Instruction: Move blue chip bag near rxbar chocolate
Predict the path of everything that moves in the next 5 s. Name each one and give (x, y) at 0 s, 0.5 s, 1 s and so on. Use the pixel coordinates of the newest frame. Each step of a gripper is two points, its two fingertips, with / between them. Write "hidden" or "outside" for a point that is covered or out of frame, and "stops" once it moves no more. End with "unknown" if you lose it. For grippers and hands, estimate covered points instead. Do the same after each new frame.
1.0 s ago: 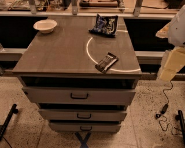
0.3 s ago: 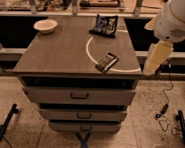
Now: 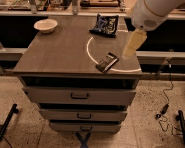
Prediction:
robot gripper with yellow fingers: (126, 58)/(127, 14) (107, 43)/(109, 3) (101, 36)/(103, 1) (99, 36)/(101, 5) (100, 34)/(102, 10) (100, 34)/(102, 12) (98, 34)/(102, 15) (98, 35)/(103, 16) (99, 34)/(104, 17) (104, 27)/(106, 20) (106, 24)/(107, 22)

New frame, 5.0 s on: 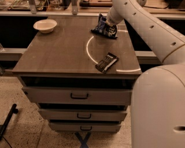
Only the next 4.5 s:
blue chip bag: (106, 27) (106, 26) (105, 23) (103, 20) (107, 23) (116, 32) (120, 43) stops
robot gripper with yellow fingers: (106, 24)/(107, 22) (106, 21)/(106, 19) (106, 16)/(105, 13) (105, 12)/(103, 9) (109, 12)/(107, 10) (116, 18)/(114, 15) (120, 23)/(118, 19) (119, 24)/(117, 19) (118, 25)/(116, 20) (114, 30)/(123, 11)

